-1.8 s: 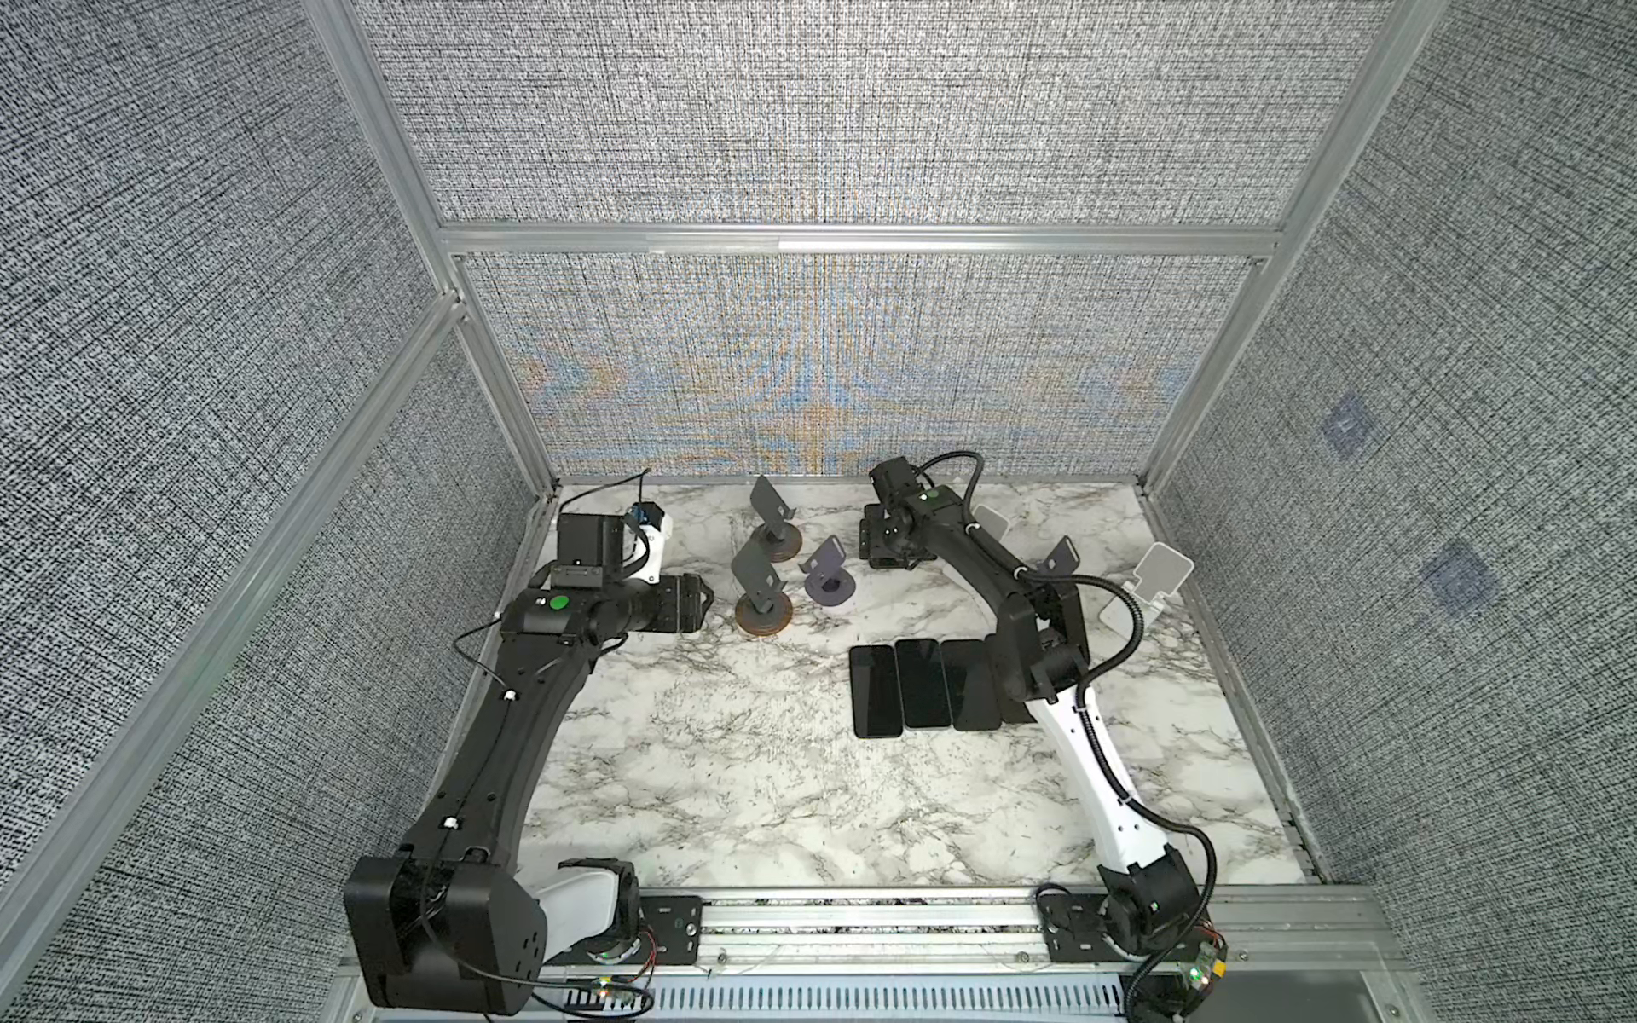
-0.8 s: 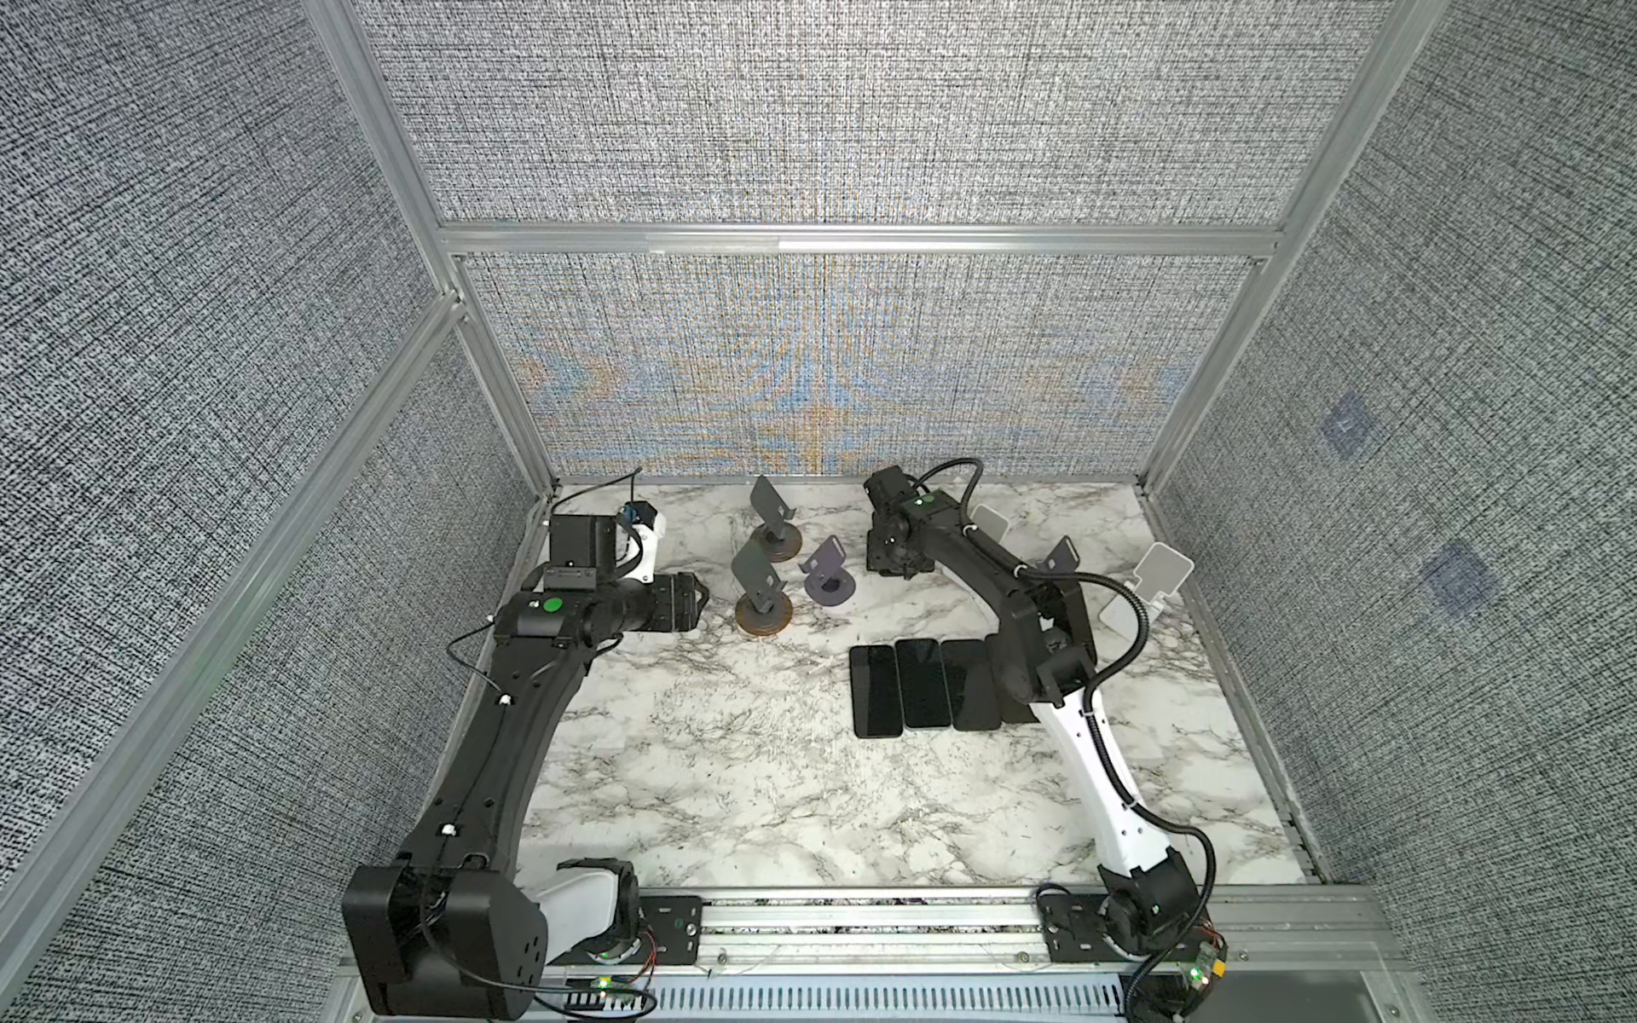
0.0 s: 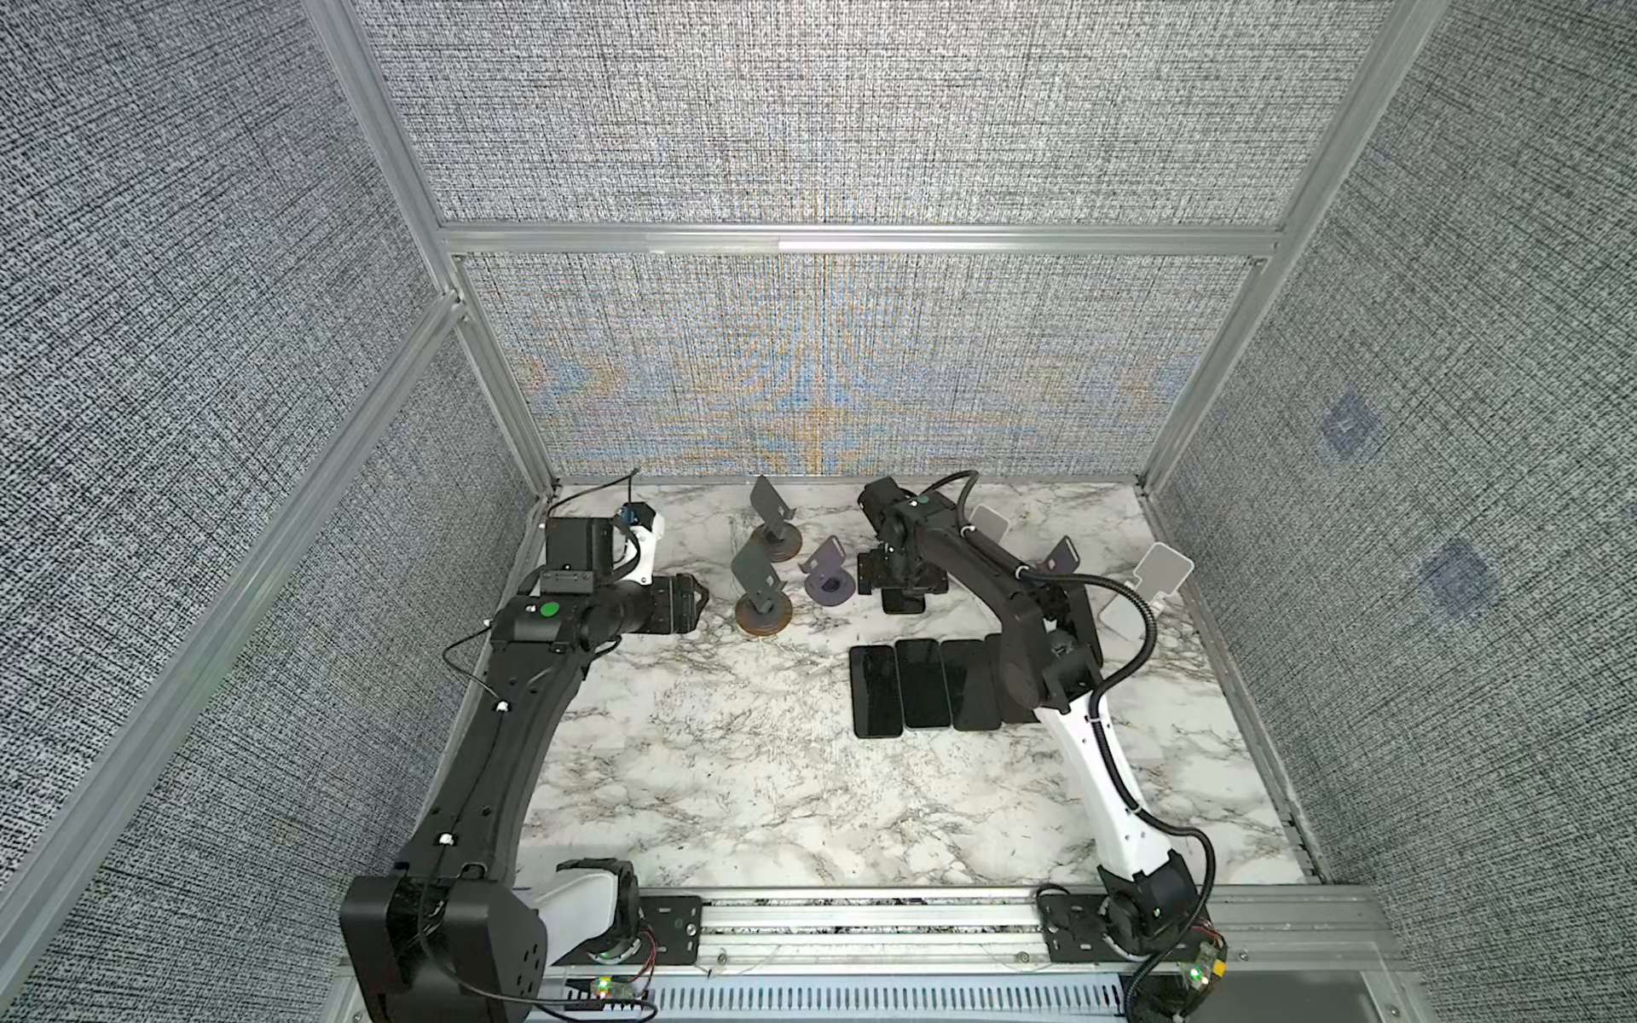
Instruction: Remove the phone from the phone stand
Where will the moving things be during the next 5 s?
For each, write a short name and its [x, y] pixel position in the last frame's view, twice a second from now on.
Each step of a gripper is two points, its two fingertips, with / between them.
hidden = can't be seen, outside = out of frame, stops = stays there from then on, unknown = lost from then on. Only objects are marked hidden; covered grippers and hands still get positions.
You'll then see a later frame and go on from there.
black smartphone: [903, 578] [903, 578] [908, 575] [913, 573] [912, 581] [911, 588] [915, 587] [914, 606] [861, 666] [839, 684] [818, 701]
robot's right gripper: [874, 590]/[928, 588] [881, 589]/[922, 589] [889, 590]/[926, 591] [893, 580]/[931, 580] [895, 597]/[930, 597] [889, 600]/[934, 601] [901, 596]/[936, 597] [895, 597]/[932, 596] [834, 677]/[872, 672] [795, 706]/[835, 704] [789, 708]/[843, 706]

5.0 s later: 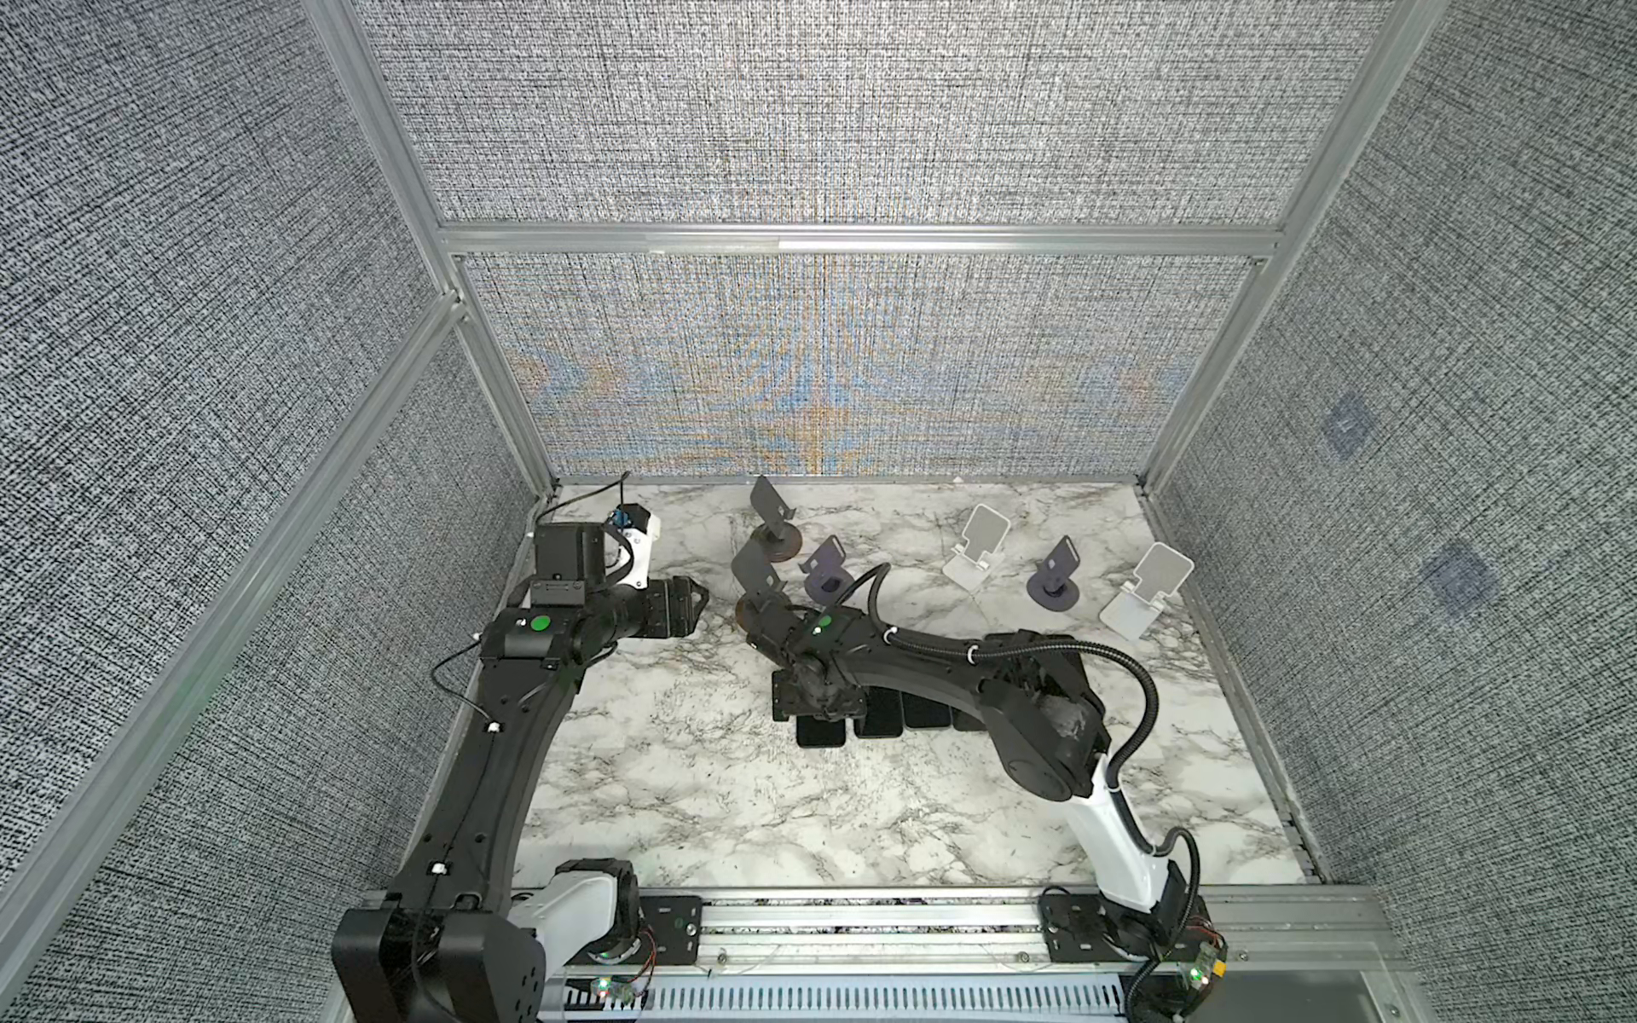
robot's left gripper: [656, 594]/[706, 595] [682, 656]/[718, 652] [754, 748]/[775, 738] [774, 733]/[801, 716] [787, 714]/[812, 699] [801, 708]/[826, 695] [796, 691]/[832, 675] [658, 621]/[724, 609] [571, 626]/[635, 613] stops
robot's right gripper: [790, 709]/[843, 707] [846, 664]/[904, 660] [920, 651]/[978, 649] [925, 662]/[983, 662] [926, 661]/[983, 662] [930, 663]/[986, 664] [938, 659]/[995, 660] [1008, 640]/[1077, 635] [1029, 652]/[1093, 645] [1029, 622]/[1092, 618] [1024, 622]/[1085, 619]

